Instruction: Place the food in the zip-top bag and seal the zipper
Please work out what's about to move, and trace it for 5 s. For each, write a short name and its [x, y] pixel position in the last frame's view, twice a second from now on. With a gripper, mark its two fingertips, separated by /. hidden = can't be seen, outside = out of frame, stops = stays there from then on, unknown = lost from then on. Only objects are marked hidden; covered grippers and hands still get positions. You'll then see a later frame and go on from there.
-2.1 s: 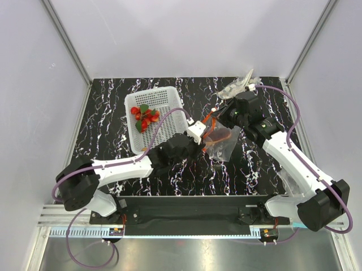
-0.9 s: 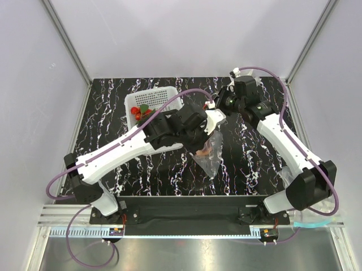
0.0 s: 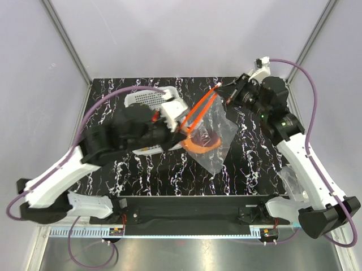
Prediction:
clear zip-top bag with orange zipper: [210, 133] [213, 144] [213, 129] [212, 137] [212, 145] [227, 128] [218, 130] [225, 142] [219, 148] stops
orange and dark red food slice: [202, 141] [208, 151] [206, 138] [206, 144] [205, 150] [222, 135] [210, 140] [224, 151] [221, 156] [219, 157] [218, 158]
robot's left gripper: [190, 138]/[190, 138] [199, 145]/[199, 145] [198, 143]/[198, 143] [198, 156]/[198, 156] [195, 135]/[195, 135] [200, 146]/[200, 146] [194, 139]/[194, 139] [212, 159]/[212, 159] [207, 165]/[207, 165] [204, 163]/[204, 163] [203, 162]/[203, 162]
robot's right gripper: [217, 89]/[217, 89] [217, 102]/[217, 102] [225, 93]/[225, 93] [233, 124]/[233, 124] [235, 115]/[235, 115] [236, 95]/[236, 95] [236, 104]/[236, 104] [230, 109]/[230, 109] [215, 113]/[227, 115] [205, 131]/[213, 131] [206, 137]/[212, 137]

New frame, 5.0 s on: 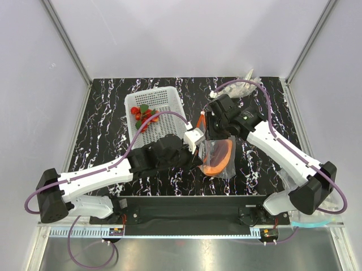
red fruit cluster with green leaves: [144, 117] [144, 117] [145, 117] [145, 117] [147, 117] [157, 105] [184, 115] [195, 121] [202, 127] [203, 136] [205, 144]
robot's left gripper: [203, 162]/[203, 162] [197, 157]/[201, 161] [140, 126]/[160, 125] [132, 123]/[142, 120] [142, 118]/[143, 118] [147, 110]/[148, 110] [168, 118]/[168, 118] [182, 126]/[182, 126] [190, 134]/[190, 134] [190, 147]/[190, 147] [197, 146]/[197, 146]
robot's right gripper: [206, 137]/[212, 137] [209, 138]/[209, 138] [209, 137]/[209, 137] [209, 134]/[209, 134] [209, 137]/[209, 137] [208, 138]/[208, 138] [208, 139]/[208, 139] [210, 136]/[210, 136] [212, 134]/[212, 134] [216, 136]/[216, 136] [212, 139]/[212, 139]

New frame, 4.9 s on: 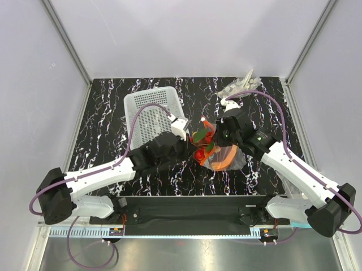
clear zip-top bag with orange zipper: [219, 150] [220, 156] [225, 161] [230, 159] [224, 155] [222, 160] [230, 160] [211, 154] [217, 151] stops
red fruit cluster with green leaves: [204, 145] [211, 143] [218, 153] [224, 157] [222, 152] [221, 151] [225, 158] [212, 153] [215, 150] stops
orange and dark red food slice: [224, 156] [223, 161] [227, 167] [231, 168] [226, 162] [225, 165] [230, 167] [212, 161] [219, 159] stops
robot's left gripper: [196, 147]/[196, 147] [208, 146]/[209, 146] [210, 152]/[210, 152] [213, 161]/[213, 161] [212, 142]/[212, 142] [211, 149]/[212, 149] [218, 154]/[218, 154] [214, 140]/[220, 147] [203, 133]/[216, 144] [189, 132]/[203, 141] [196, 134]/[204, 138]

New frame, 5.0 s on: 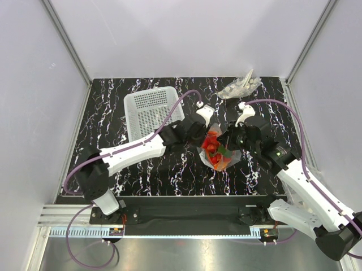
clear zip-top bag with orange zipper: [218, 148] [215, 146] [210, 148] [208, 148] [208, 148] [207, 147] [206, 146] [206, 146] [204, 147] [198, 147] [199, 147]
red fruit cluster with green leaves: [215, 148] [215, 143] [213, 145] [212, 145] [211, 145] [208, 145] [207, 145] [206, 145] [204, 145] [199, 147] [201, 147]
orange and dark red food slice: [221, 157] [214, 152] [209, 152] [206, 151] [206, 151] [205, 149] [204, 148] [204, 148] [202, 149] [197, 150] [198, 150]
robot's left gripper: [196, 133]/[203, 137] [196, 133]/[199, 135] [195, 132]/[197, 133] [196, 132]/[198, 133] [196, 133]/[198, 133] [194, 135]/[196, 135] [192, 131]/[194, 131] [191, 132]/[192, 133] [190, 132]/[191, 132] stops
robot's right gripper: [218, 138]/[218, 138] [226, 133]/[226, 133] [220, 128]/[227, 128] [219, 137]/[219, 137] [204, 145]/[204, 145] [205, 136]/[208, 136] [220, 144]/[237, 144] [223, 137]/[240, 142] [220, 138]/[220, 138] [204, 144]/[204, 144] [209, 137]/[209, 137]

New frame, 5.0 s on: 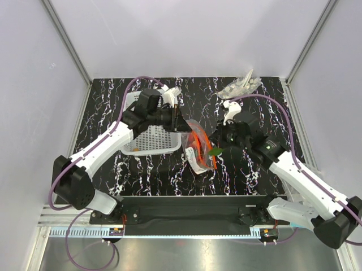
robot's right gripper: [210, 137]/[210, 137] [213, 143]/[226, 143] [217, 149]/[231, 155] [214, 144]/[225, 151] [218, 144]/[218, 144] [201, 140]/[201, 140] [194, 142]/[194, 142] [196, 141]/[207, 137] [209, 146]/[221, 143] [216, 158]/[224, 157] [214, 158]/[218, 158]

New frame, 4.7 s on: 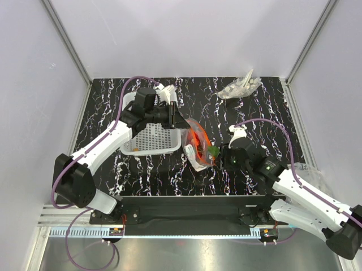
clear zip-top bag with orange zipper: [199, 145] [199, 145] [198, 145] [198, 144] [206, 145] [226, 156] [228, 158] [233, 160] [202, 145] [204, 151] [210, 146]
red fruit cluster with green leaves: [200, 146] [200, 146] [199, 145] [199, 144] [210, 147] [229, 157] [231, 158] [233, 160] [200, 145] [199, 150] [202, 146]
orange and dark red food slice: [197, 148] [197, 148] [197, 148] [196, 147] [206, 150] [229, 164] [233, 167] [238, 167] [205, 151] [208, 157] [214, 154]
robot's left gripper: [188, 126]/[190, 126] [188, 126]/[189, 126] [187, 126]/[189, 126] [187, 125]/[188, 125] [185, 122]/[188, 122] [177, 120]/[187, 122] [175, 135]/[186, 139] [187, 124]/[197, 135] [162, 121]/[174, 132] [165, 128]/[175, 139] [173, 133]/[179, 149]
robot's right gripper: [215, 161]/[221, 160] [218, 154]/[219, 154] [215, 153]/[222, 153] [208, 156]/[212, 155] [218, 131]/[218, 131] [219, 144]/[219, 144] [227, 146]/[227, 146] [230, 141]/[230, 141] [213, 133]/[213, 133] [223, 140]/[223, 140] [228, 134]/[228, 134]

